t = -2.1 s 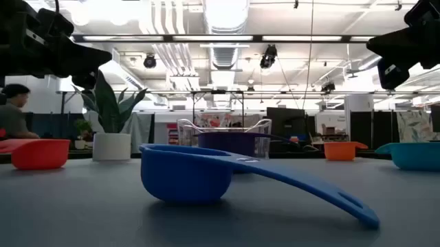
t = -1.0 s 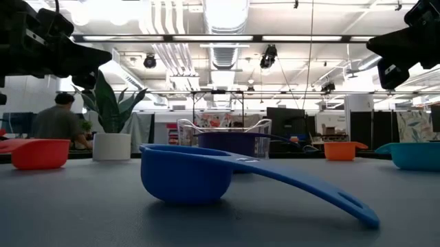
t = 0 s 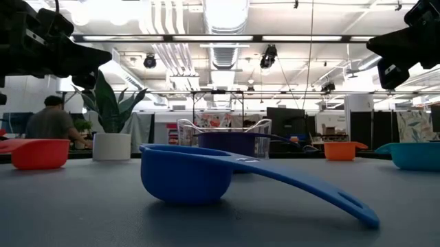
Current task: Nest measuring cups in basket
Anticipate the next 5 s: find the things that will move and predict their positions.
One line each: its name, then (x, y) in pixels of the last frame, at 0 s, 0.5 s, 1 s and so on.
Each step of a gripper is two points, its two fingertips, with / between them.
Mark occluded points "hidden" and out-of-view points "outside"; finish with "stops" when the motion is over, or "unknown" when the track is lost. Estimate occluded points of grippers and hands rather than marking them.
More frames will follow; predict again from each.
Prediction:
robot's right gripper: (370, 59)/(369, 60) (370, 59)/(369, 60) (370, 59)/(369, 60) (370, 59)/(369, 60) (370, 59)/(369, 60) (369, 58)/(369, 58) (368, 48)/(367, 48) (357, 37)/(356, 38) (348, 45)/(348, 45) (348, 61)/(348, 61) (344, 75)/(350, 76)

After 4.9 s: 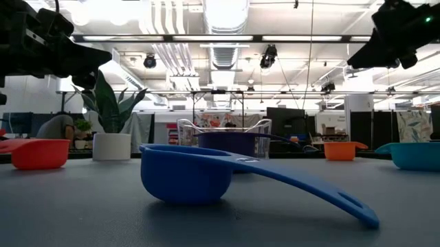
orange measuring cup: (342, 150) (342, 150) (342, 150) (342, 150) (342, 150) (342, 150) (321, 142) (299, 134) (277, 137) (251, 145) (243, 147)
robot's right gripper: (346, 71)/(350, 72) (343, 101)/(349, 99) (339, 130)/(345, 126) (328, 127)/(334, 124) (334, 143)/(339, 140) (334, 139)/(337, 138) (333, 137)/(333, 137) (301, 117)/(301, 117) (259, 123)/(259, 123) (238, 135)/(238, 135) (247, 105)/(248, 103)

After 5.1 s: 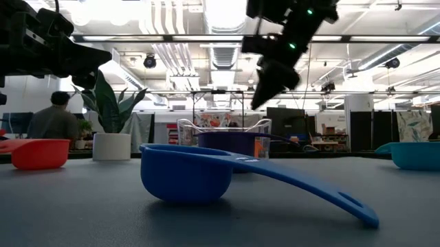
orange measuring cup: (243, 148) (243, 148) (243, 148) (242, 148) (240, 146) (239, 138) (267, 146) (272, 149) stops
robot's right gripper: (256, 110)/(256, 106) (266, 132)/(265, 126) (263, 149)/(261, 141) (260, 148)/(259, 141) (258, 145)/(258, 144) (258, 132)/(258, 132) (263, 99)/(263, 99) (282, 116)/(282, 114) (300, 136)/(302, 128) (302, 145)/(304, 136) (302, 154)/(303, 149)

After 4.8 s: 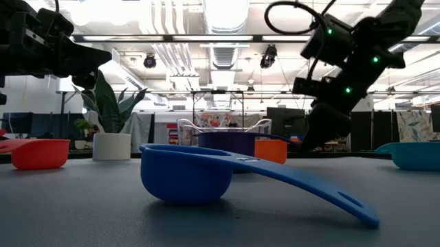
orange measuring cup: (274, 150) (269, 146) (264, 141) (277, 140) (292, 144) (292, 147) (292, 148) (292, 148) (294, 144) (285, 126) (262, 97)
robot's right gripper: (301, 152)/(302, 146) (301, 153)/(302, 150) (290, 142)/(291, 140) (276, 89)/(276, 90) (302, 115)/(302, 114) (330, 131)/(324, 128) (342, 142)/(330, 135) (341, 161)/(331, 145) (331, 157)/(328, 149) (320, 123)/(320, 123) (298, 89)/(298, 89)

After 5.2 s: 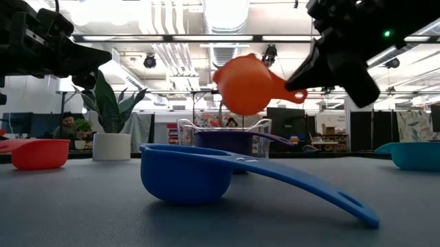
orange measuring cup: (251, 85) (237, 106) (229, 122) (230, 130) (231, 143) stops
robot's left gripper: (111, 58)/(111, 58) (111, 58)/(111, 57) (111, 58)/(111, 58) (111, 58)/(111, 58) (111, 58)/(111, 58) (111, 58)/(111, 58) (111, 58)/(111, 58) (111, 58)/(111, 58) (111, 58)/(111, 58) (111, 58)/(111, 58) (110, 40)/(110, 40)
robot's right gripper: (287, 89)/(287, 89) (274, 104)/(274, 104) (271, 113)/(270, 105) (278, 96)/(275, 82) (282, 102)/(281, 97) (278, 132)/(276, 129) (270, 126)/(269, 123) (269, 144)/(267, 140) (274, 122)/(270, 122) (281, 125)/(279, 123) (279, 127)/(277, 124)

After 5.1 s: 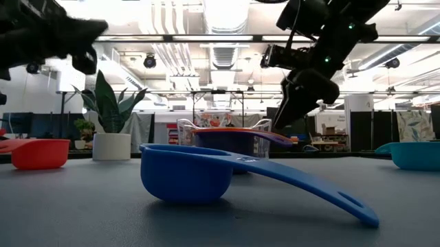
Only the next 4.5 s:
robot's left gripper: (107, 26)/(107, 25) (131, 14)/(131, 14) (207, 91)/(207, 91) (257, 122)/(257, 122) (261, 140)/(261, 140) (265, 144)/(265, 144) (266, 145)/(266, 145) (267, 141)/(267, 141) (235, 139)/(235, 139) (163, 91)/(163, 91)
robot's right gripper: (277, 127)/(276, 124) (278, 129)/(277, 126) (283, 133)/(281, 130) (277, 132)/(276, 131) (275, 131)/(274, 130) (270, 141)/(269, 140) (273, 139)/(270, 138) (276, 138)/(272, 138) (281, 131)/(278, 130) (292, 105)/(289, 107)

